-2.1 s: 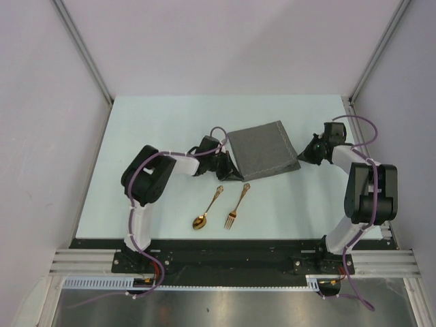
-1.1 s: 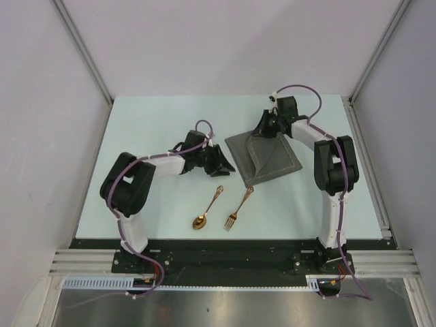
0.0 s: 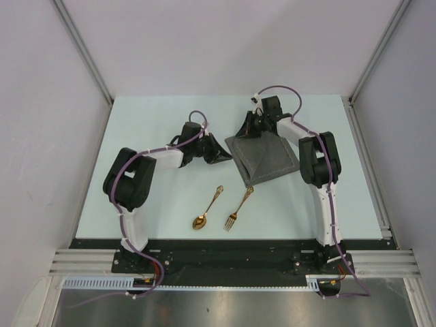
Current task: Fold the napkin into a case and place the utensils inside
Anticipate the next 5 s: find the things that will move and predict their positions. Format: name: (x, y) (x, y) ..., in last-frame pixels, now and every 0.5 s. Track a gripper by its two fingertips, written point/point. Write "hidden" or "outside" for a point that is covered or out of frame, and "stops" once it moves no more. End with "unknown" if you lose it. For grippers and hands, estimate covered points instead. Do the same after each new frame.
robot's left gripper: (231, 157)/(231, 157) (230, 142)/(233, 139) (228, 140)/(234, 138) (231, 143)/(234, 141) (231, 141)/(233, 141) (233, 135)/(235, 134) (231, 140)/(235, 139) (231, 141)/(234, 139) (231, 139)/(231, 139) stops
robot's right gripper: (236, 137)/(236, 137) (231, 138)/(237, 139) (262, 120)/(267, 123) (263, 127)/(268, 130) (264, 127)/(268, 129) (264, 127)/(268, 129) (264, 127)/(268, 130) (264, 128)/(268, 131) (267, 128)/(270, 131) (267, 124)/(268, 126) (264, 123)/(266, 124)

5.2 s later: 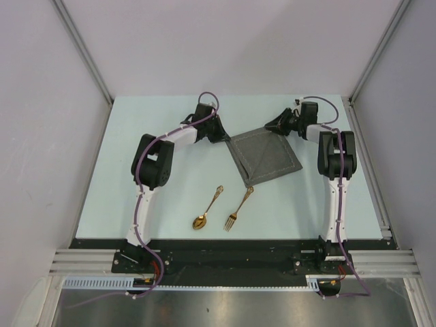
robot's left gripper: (229, 139)/(229, 139) (228, 139)/(228, 139) (228, 139)/(228, 139) (228, 139)/(228, 139) (228, 139)/(228, 139) (227, 138)/(227, 138) (227, 137)/(227, 137) (220, 134)/(228, 130) (256, 154)/(256, 154) (249, 176)/(249, 176) (249, 176)/(249, 176)
robot's right gripper: (266, 126)/(267, 127) (267, 118)/(270, 121) (244, 149)/(247, 151) (240, 165)/(243, 167) (237, 175)/(239, 176) (242, 166)/(244, 168) (238, 179)/(240, 181) (259, 141)/(262, 144) (267, 119)/(269, 122) (265, 123)/(266, 125) (266, 117)/(267, 119)

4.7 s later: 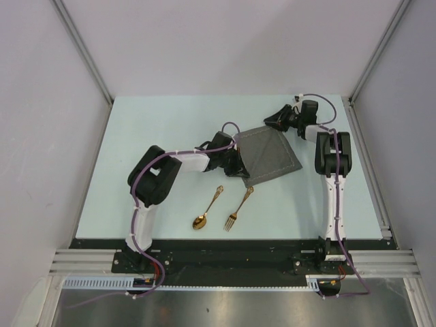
robot's left gripper: (249, 176)/(249, 176) (248, 174)/(250, 173) (226, 130)/(238, 125) (223, 142)/(234, 137) (226, 143)/(235, 138) (228, 144)/(233, 140) (228, 143)/(235, 139) (229, 142)/(230, 141) stops
robot's right gripper: (265, 121)/(266, 123) (267, 116)/(269, 119) (286, 104)/(297, 110) (245, 147)/(258, 146) (238, 165)/(251, 161) (240, 170)/(249, 167) (239, 170)/(248, 167) (237, 169)/(247, 167) (237, 175)/(244, 172) (238, 176)/(246, 173) (241, 174)/(249, 171)

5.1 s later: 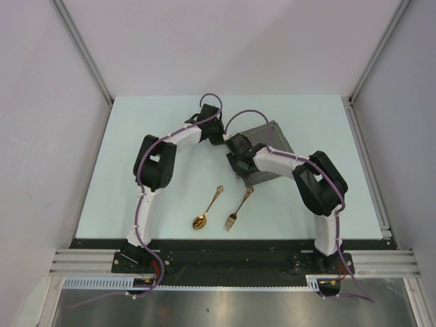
grey cloth napkin: (264, 154) (263, 154) (258, 152) (246, 147) (182, 116) (199, 141) (213, 152) (220, 155) (225, 156) (226, 154) (228, 149)
robot's left gripper: (229, 142)/(229, 142) (228, 142)/(228, 142) (233, 136)/(233, 136) (223, 112)/(223, 112) (185, 76)/(185, 76) (224, 120)/(224, 120) (247, 132)/(247, 132) (250, 111)/(261, 106) (231, 140)/(245, 138) (234, 170)/(246, 173) (252, 162)/(257, 163)
robot's right gripper: (241, 174)/(249, 171) (243, 172)/(244, 171) (246, 167)/(246, 167) (224, 149)/(224, 149) (179, 123)/(179, 123) (217, 153)/(217, 153) (241, 167)/(241, 167) (247, 172)/(251, 174) (256, 152)/(263, 156) (257, 145)/(258, 145) (260, 133)/(267, 137)

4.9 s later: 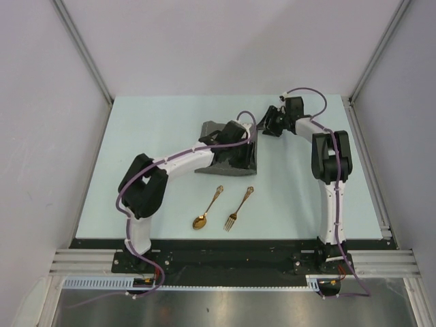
grey cloth napkin: (228, 149) (228, 149) (231, 150) (234, 152) (234, 152) (239, 152) stops
robot's left gripper: (248, 167)/(255, 168) (254, 165)/(254, 165) (252, 166)/(252, 166) (261, 168)/(261, 168) (230, 146)/(239, 142) (210, 128)/(220, 124) (207, 129)/(218, 126) (206, 134)/(215, 131) (207, 136)/(214, 132) (210, 136)/(212, 135) (211, 137)/(211, 137)
robot's right gripper: (256, 128)/(263, 133) (265, 164)/(265, 164) (258, 170)/(258, 170) (267, 168)/(267, 168) (260, 166)/(265, 170) (272, 166)/(272, 166) (271, 153)/(280, 155) (244, 159)/(258, 157) (211, 171)/(225, 165) (213, 169)/(222, 166) (216, 168)/(216, 168)

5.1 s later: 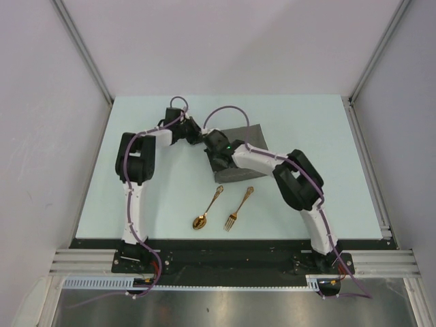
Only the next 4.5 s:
grey cloth napkin: (240, 153) (246, 153) (250, 153) (250, 153) (241, 155) stops
robot's left gripper: (211, 137)/(211, 137) (219, 132)/(219, 132) (224, 130)/(224, 130) (224, 125)/(224, 125) (190, 127)/(201, 118) (202, 126)/(214, 119) (203, 132)/(214, 127) (205, 144)/(213, 138) (207, 142)/(215, 136) (211, 140)/(212, 139)
robot's right gripper: (217, 168)/(217, 168) (224, 166)/(224, 166) (238, 161)/(238, 161) (235, 160)/(235, 160) (221, 167)/(228, 170) (227, 144)/(228, 144) (223, 136)/(223, 136) (221, 136)/(221, 136) stops

